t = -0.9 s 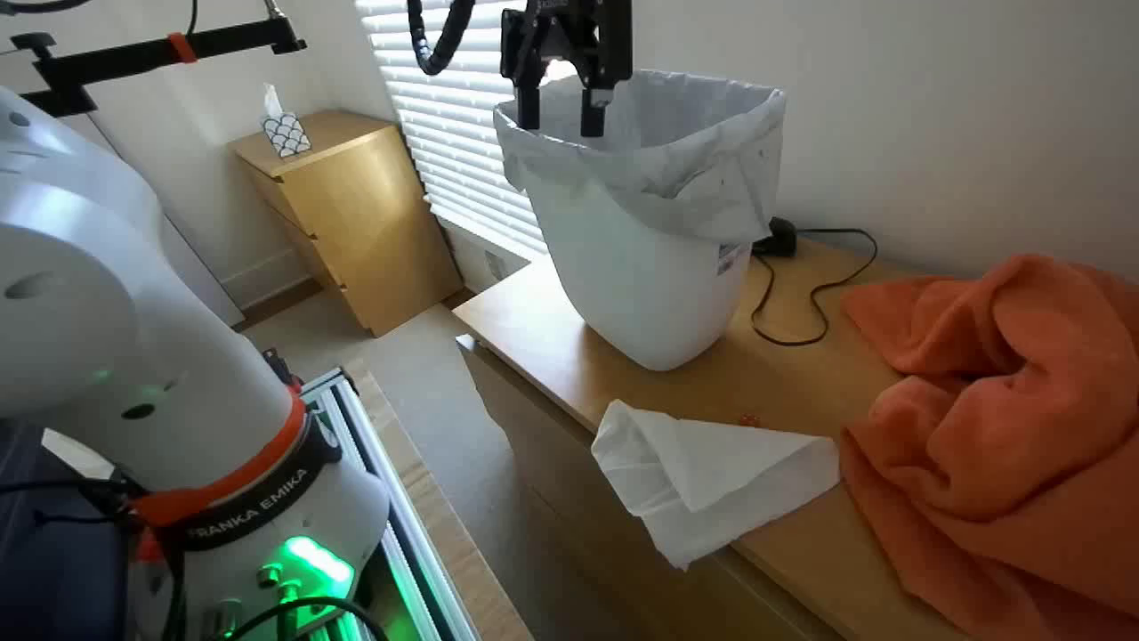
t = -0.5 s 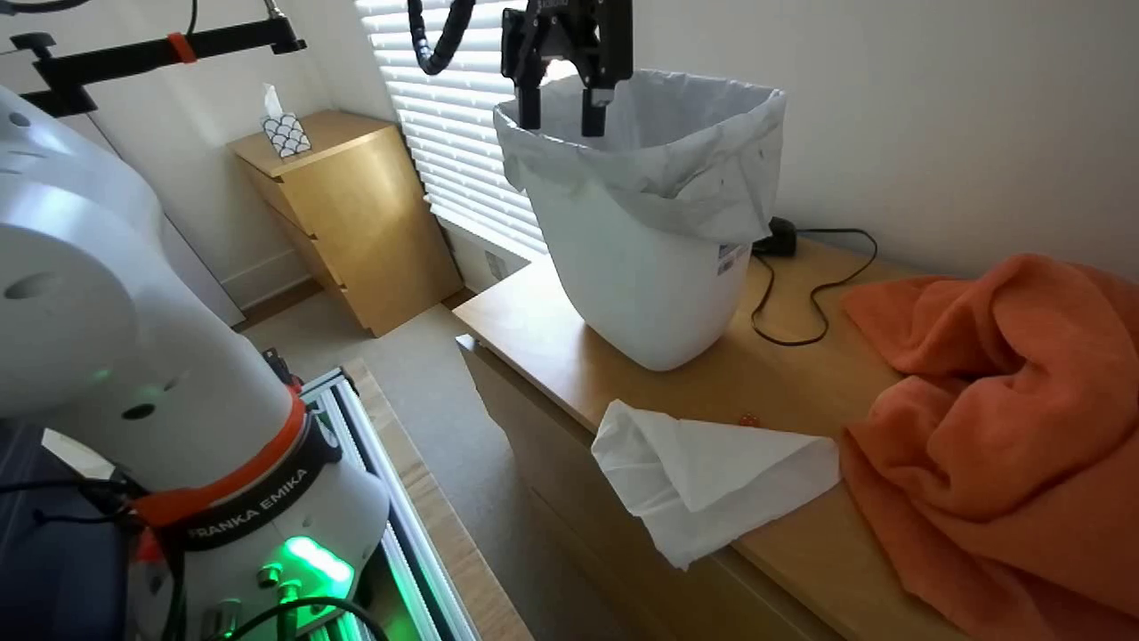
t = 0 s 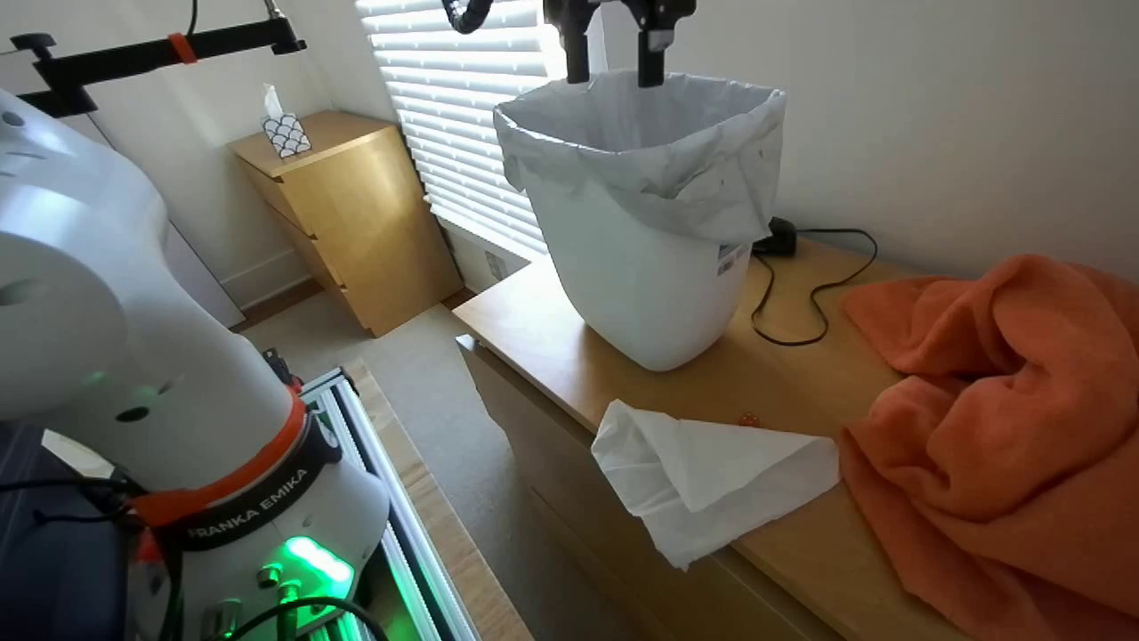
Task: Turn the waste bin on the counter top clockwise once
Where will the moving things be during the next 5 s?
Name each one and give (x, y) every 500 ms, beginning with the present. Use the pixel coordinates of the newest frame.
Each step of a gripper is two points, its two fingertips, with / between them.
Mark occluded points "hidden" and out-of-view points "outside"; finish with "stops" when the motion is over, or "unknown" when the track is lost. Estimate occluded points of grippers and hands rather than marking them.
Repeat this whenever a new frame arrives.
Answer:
white lined waste bin: (644, 210) (644, 210) (644, 210) (644, 210) (642, 204) (645, 196) (656, 187) (662, 182) (664, 181) (673, 179) (682, 177)
black robot gripper: (578, 80)/(651, 85) (647, 55)/(741, 67) (680, 92)/(774, 107) (704, 128)/(776, 153) (705, 141)/(736, 156) (701, 147)/(705, 153) (690, 139)/(691, 146) (683, 135)/(683, 142) (678, 136)/(676, 143) (660, 137)/(656, 143) (641, 138)/(636, 144)

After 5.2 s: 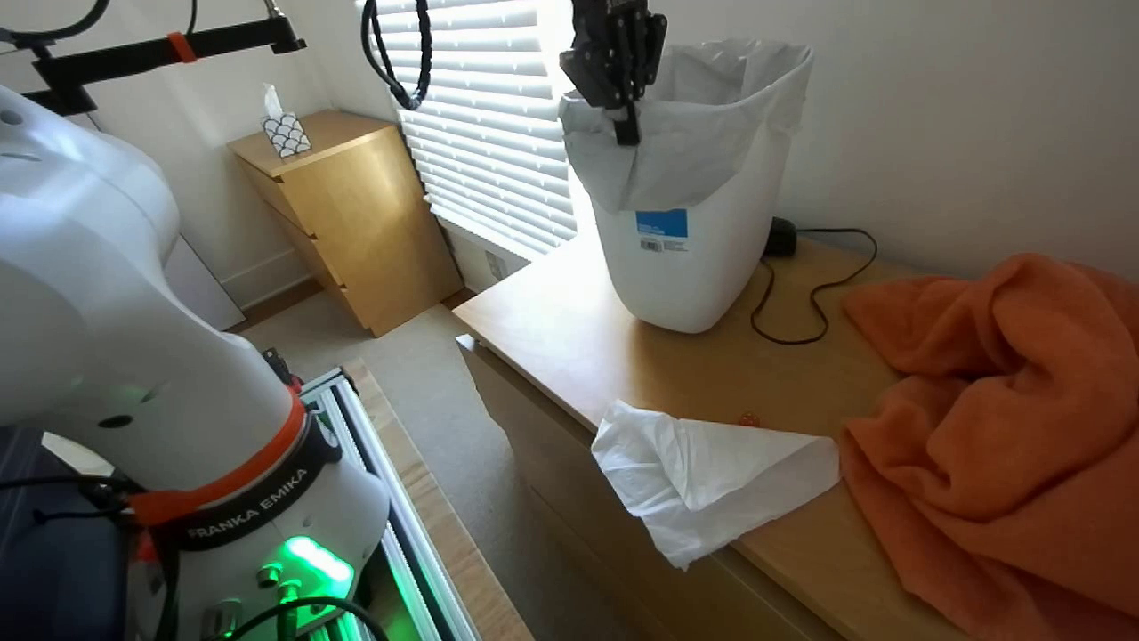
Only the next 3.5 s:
white lined waste bin: (685, 176) (680, 178) (663, 183) (654, 187) stops
black robot gripper: (634, 139)/(628, 144) (615, 142)/(608, 147) (579, 148)/(572, 153) (561, 152)/(554, 157) (567, 141)/(546, 151) (582, 118)/(536, 136) (582, 89)/(545, 105) (576, 56)/(567, 75)

